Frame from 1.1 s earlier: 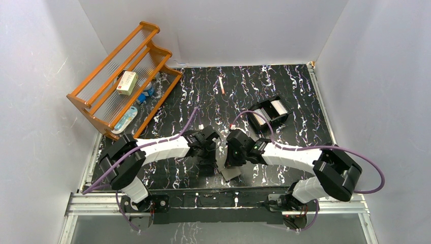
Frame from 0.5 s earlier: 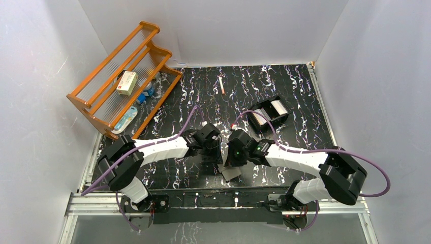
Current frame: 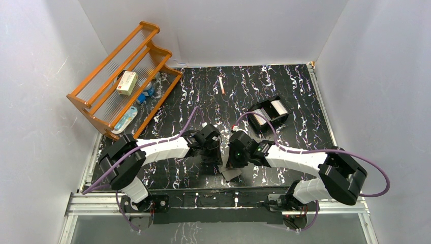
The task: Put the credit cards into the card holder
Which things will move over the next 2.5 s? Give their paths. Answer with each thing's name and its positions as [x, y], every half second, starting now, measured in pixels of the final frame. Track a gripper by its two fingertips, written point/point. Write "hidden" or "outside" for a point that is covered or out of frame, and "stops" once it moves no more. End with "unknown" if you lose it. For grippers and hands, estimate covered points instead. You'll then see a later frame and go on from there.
robot's left gripper: [219, 163]/[221, 163] [219, 163]/[221, 163] [221, 164]/[222, 164] [223, 168]/[223, 168] [223, 168]/[223, 168] [216, 154]/[221, 154]
robot's right gripper: [227, 166]/[227, 166] [227, 166]/[227, 166] [226, 166]/[226, 166] [227, 166]/[227, 166] [227, 166]/[227, 166] [228, 153]/[236, 153]

